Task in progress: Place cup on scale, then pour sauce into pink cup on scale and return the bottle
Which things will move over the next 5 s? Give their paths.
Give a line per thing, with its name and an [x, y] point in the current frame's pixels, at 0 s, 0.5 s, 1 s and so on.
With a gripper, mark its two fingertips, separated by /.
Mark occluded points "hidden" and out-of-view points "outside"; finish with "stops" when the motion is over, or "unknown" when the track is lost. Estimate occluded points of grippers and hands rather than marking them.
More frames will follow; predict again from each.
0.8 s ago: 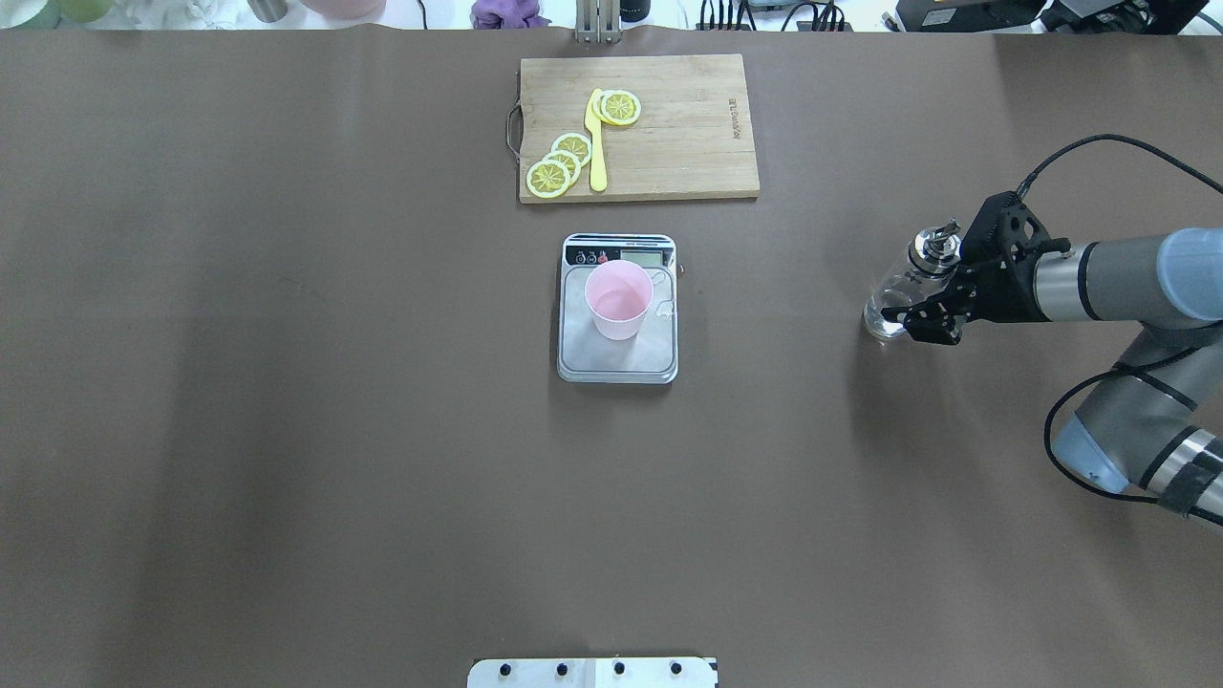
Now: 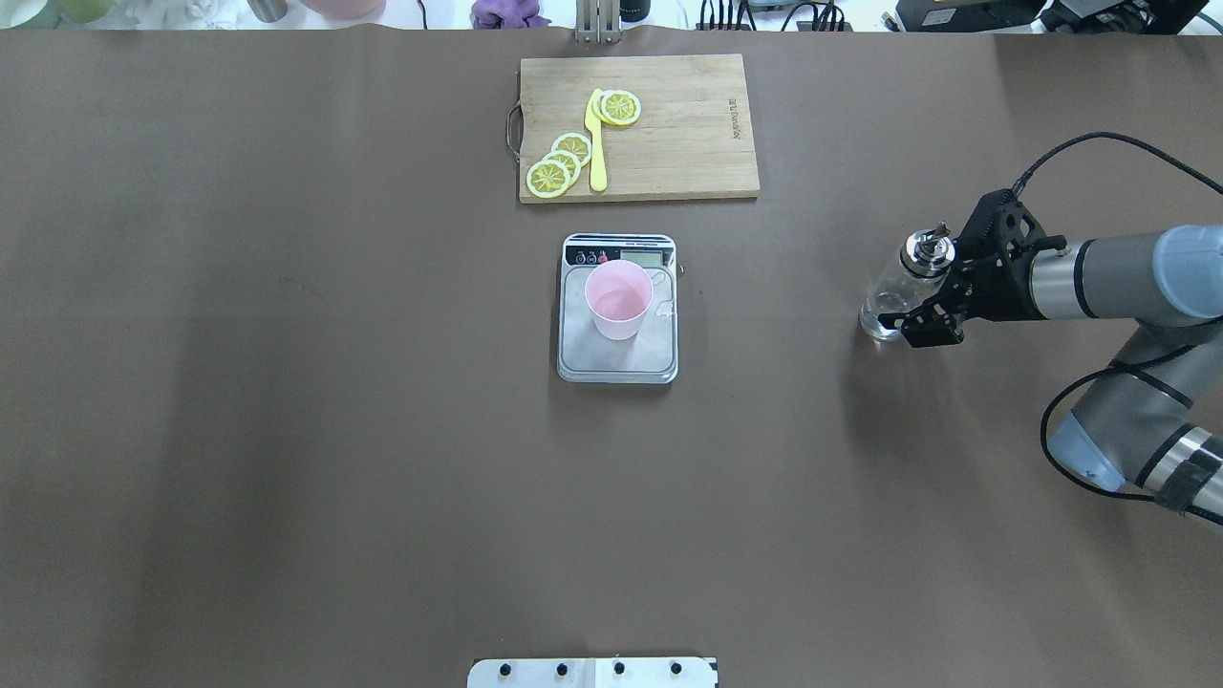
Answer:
robot's right gripper: [880, 319]/[910, 269] [908, 334]/[937, 284] [974, 346]/[1008, 296] [1093, 294]/[1145, 261] outside outside outside outside outside outside outside

